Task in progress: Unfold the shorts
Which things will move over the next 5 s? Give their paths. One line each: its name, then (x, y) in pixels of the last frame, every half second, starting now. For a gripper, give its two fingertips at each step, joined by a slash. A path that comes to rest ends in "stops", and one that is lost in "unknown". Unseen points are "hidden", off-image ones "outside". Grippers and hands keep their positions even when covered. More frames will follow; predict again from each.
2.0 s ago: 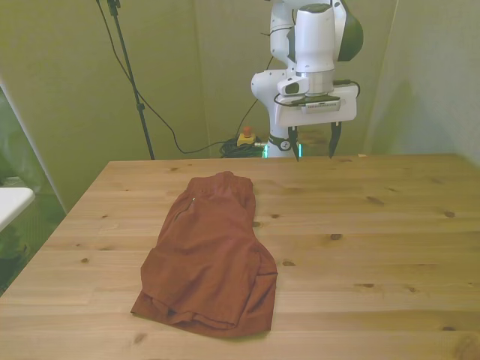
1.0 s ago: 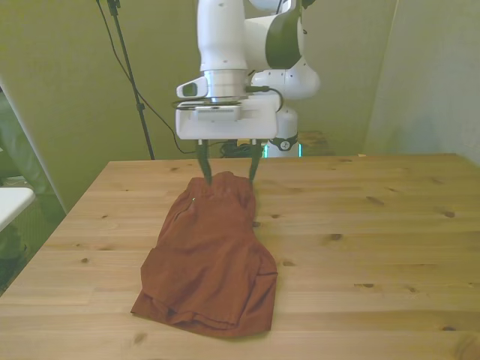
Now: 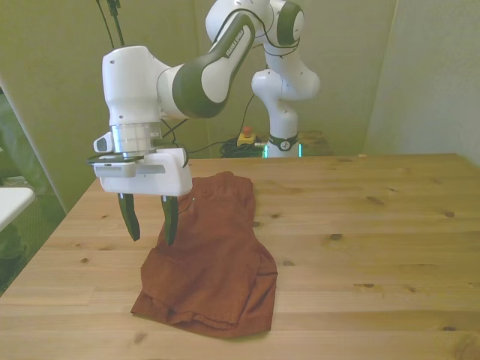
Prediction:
rust-brown shorts: (211, 263) (211, 263) (211, 263) (211, 263) (213, 263) (225, 264) (240, 265) (248, 268) (255, 270) (262, 273) (262, 273)
gripper: (139, 234)/(169, 239) (138, 258)/(168, 264) (150, 272)/(172, 277) (159, 275)/(169, 277) (172, 269)/(173, 269) (235, 246)/(235, 246) (323, 236)/(323, 236) (388, 239)/(388, 239) (387, 272)/(387, 272) (385, 281)/(398, 277) (361, 258)/(410, 247)

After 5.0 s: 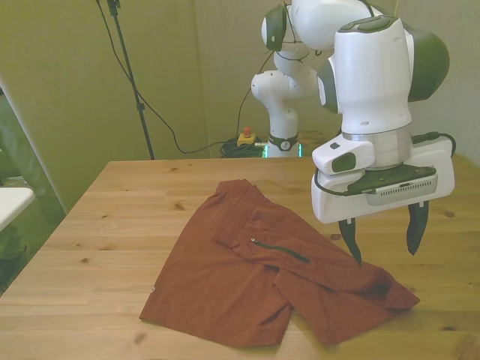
gripper: (361, 258)/(410, 247) (311, 203)/(355, 190) (231, 189)/(268, 179) (199, 212)/(234, 200) (202, 236)/(236, 222) (212, 242)/(245, 226) (217, 244)/(249, 227) (219, 242)/(250, 225) (227, 240)/(244, 231) (234, 237)/(237, 235) (275, 210)/(275, 210)

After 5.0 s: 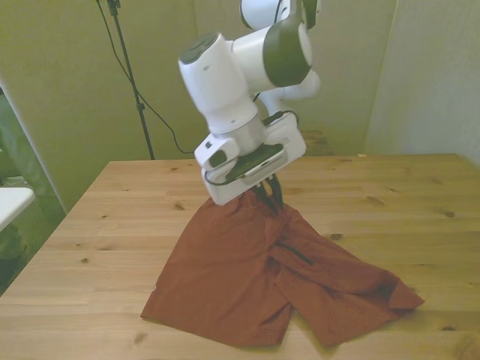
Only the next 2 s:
rust-brown shorts: (266, 271) (281, 262) (301, 254) stops
gripper: (275, 210)/(275, 210) (332, 173)/(332, 173) (346, 160)/(346, 160) (336, 164)/(336, 164) (333, 167)/(336, 164)

